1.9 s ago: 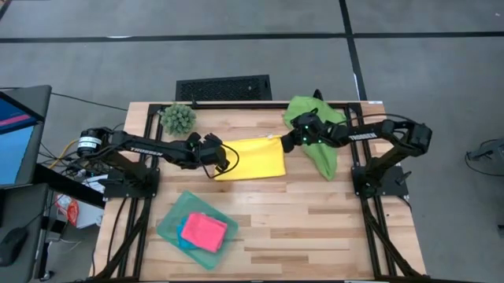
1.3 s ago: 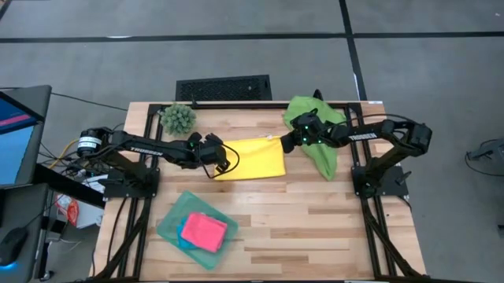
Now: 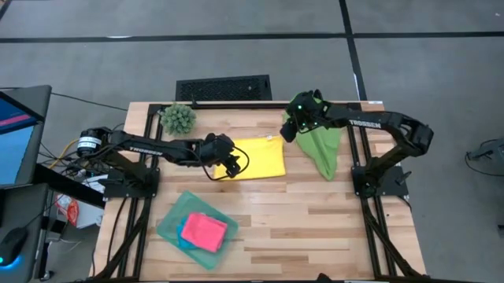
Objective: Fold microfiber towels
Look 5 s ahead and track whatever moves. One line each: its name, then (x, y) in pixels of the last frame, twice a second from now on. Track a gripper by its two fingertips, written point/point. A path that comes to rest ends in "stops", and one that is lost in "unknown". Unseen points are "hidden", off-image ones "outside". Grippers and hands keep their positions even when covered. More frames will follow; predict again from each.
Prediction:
robot's left gripper: (234, 150)/(239, 157) (244, 153)/(246, 162) (225, 177)/(225, 186) (224, 178)/(226, 187) (219, 177)/(220, 185) (219, 180)/(220, 188) (219, 178)/(220, 185) (219, 183)/(219, 183) (225, 179)/(225, 180) (222, 174)/(223, 183) (222, 178)/(223, 186)
robot's right gripper: (283, 126)/(288, 120) (294, 125)/(297, 117) (306, 160)/(307, 152) (295, 178)/(295, 169) (284, 182)/(282, 173) (282, 181)/(280, 173) (282, 181)/(281, 173) stops

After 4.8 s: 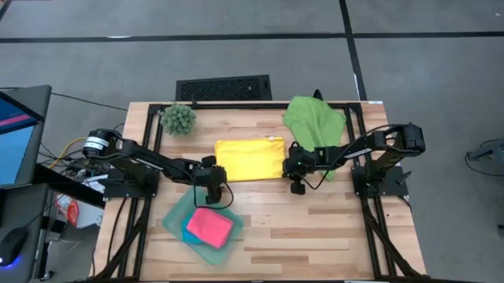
yellow microfiber towel: (250, 159) (250, 160) (249, 161) (247, 158) (247, 154) (247, 151) (247, 148) stops
robot's left gripper: (222, 177)/(223, 187) (222, 183)/(222, 185) (223, 182)/(223, 182) (221, 174)/(221, 174) (218, 163)/(218, 163) (218, 154)/(218, 154) (219, 151)/(219, 151) (219, 151)/(219, 151) (218, 149)/(220, 154) (218, 140)/(224, 147) (214, 142)/(218, 148)
robot's right gripper: (283, 177)/(283, 176) (284, 177)/(284, 176) (285, 172)/(285, 172) (278, 157)/(278, 156) (278, 140)/(278, 140) (277, 136)/(277, 136) (279, 131)/(279, 131) (273, 132)/(273, 130) (274, 131)/(276, 128) (271, 133)/(273, 127) (270, 134)/(272, 128)

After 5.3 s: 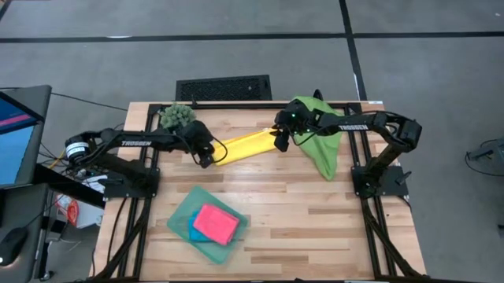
robot's left gripper: (210, 146)/(214, 152) (211, 148)/(214, 154) (212, 150)/(215, 155) (214, 150)/(214, 151) (213, 153)/(216, 158) (214, 155)/(215, 156) (215, 154)/(215, 154) (211, 147)/(216, 152) (212, 148)/(218, 155) (214, 149)/(216, 150) (220, 143)/(220, 143)

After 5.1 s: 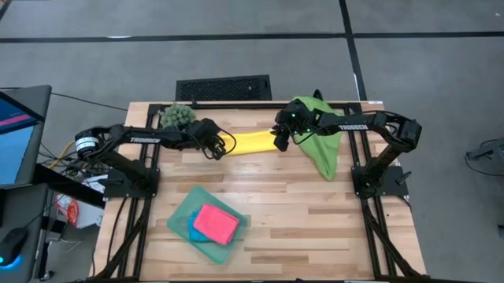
yellow microfiber towel: (247, 142) (247, 139) (247, 139) (247, 139) (248, 139) (250, 144) (255, 155) (260, 167) (264, 179) (267, 183) (270, 180)
robot's left gripper: (219, 140)/(219, 140) (213, 134)/(213, 134) (213, 131)/(217, 135) (221, 126)/(226, 130) (226, 136)/(227, 136) (228, 145)/(228, 145) (236, 169)/(236, 169) (241, 186)/(241, 186) (250, 178)/(251, 180) (265, 178)/(265, 179) (270, 173)/(270, 173)
robot's right gripper: (271, 133)/(273, 128) (272, 134)/(273, 130) (267, 138)/(269, 133) (267, 142)/(269, 138) (269, 146)/(271, 142) (270, 150)/(273, 147) (275, 168)/(277, 164) (290, 185)/(293, 182) (289, 177)/(292, 173) (289, 175)/(292, 171) (296, 174)/(301, 172)

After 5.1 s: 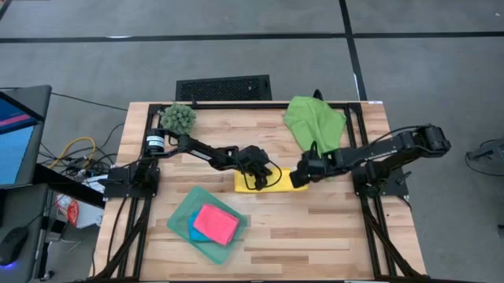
yellow microfiber towel: (271, 180) (271, 180) (267, 180) (263, 179) (259, 176) (261, 178) (262, 178) (263, 178) (263, 178) stops
robot's left gripper: (270, 173)/(270, 173) (270, 174)/(270, 174) (270, 174)/(270, 174) (269, 172)/(269, 173) (261, 164)/(261, 165) (265, 177)/(265, 177) (265, 181)/(265, 181) (267, 184)/(267, 184) (265, 185)/(265, 185) (266, 172)/(266, 172) (266, 175)/(266, 175)
robot's right gripper: (299, 178)/(305, 176) (298, 182)/(309, 179) (295, 183)/(295, 182) (285, 182)/(285, 182) stops

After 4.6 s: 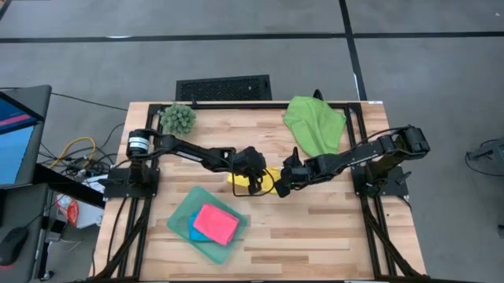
robot's left gripper: (266, 173)/(266, 173) (266, 176)/(266, 176) (262, 169)/(262, 169) (237, 168)/(237, 168) (235, 171)/(235, 171) (242, 178)/(242, 178) (246, 178)/(246, 178) (247, 177)/(247, 177) (247, 177)/(247, 177) (238, 177)/(238, 177) (243, 181)/(243, 181)
robot's right gripper: (285, 181)/(286, 181) (285, 180)/(286, 180) (285, 179)/(286, 179) (284, 174)/(285, 173) (284, 173)/(285, 173) (277, 173)/(277, 172) (271, 175)/(272, 174) (264, 174)/(264, 174) stops

